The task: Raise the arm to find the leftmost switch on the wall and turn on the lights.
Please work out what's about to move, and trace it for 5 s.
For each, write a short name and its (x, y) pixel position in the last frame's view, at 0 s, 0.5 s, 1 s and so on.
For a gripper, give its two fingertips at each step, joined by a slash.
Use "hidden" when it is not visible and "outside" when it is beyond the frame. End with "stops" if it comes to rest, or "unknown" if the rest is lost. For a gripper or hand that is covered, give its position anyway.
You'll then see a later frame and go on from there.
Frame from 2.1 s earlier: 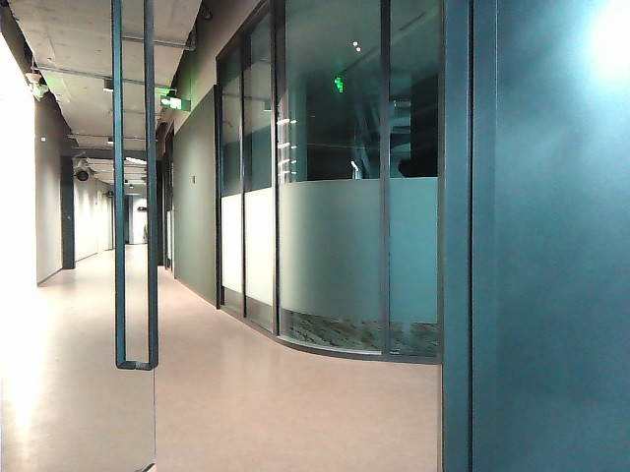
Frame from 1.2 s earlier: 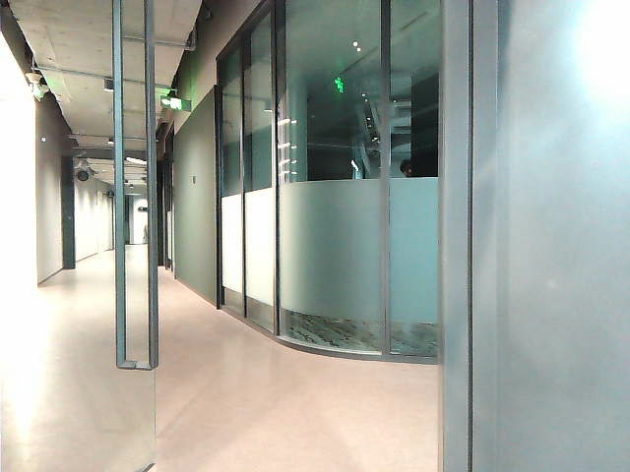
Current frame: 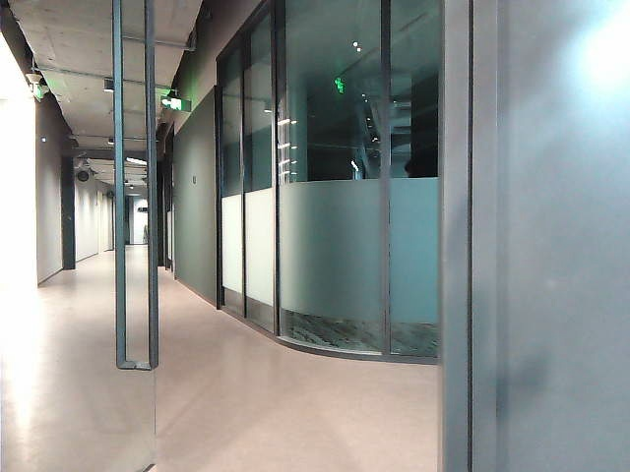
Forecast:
robot's left gripper: outside (37, 8)/(37, 8) (39, 3)/(39, 3) outside outside outside outside outside outside stops

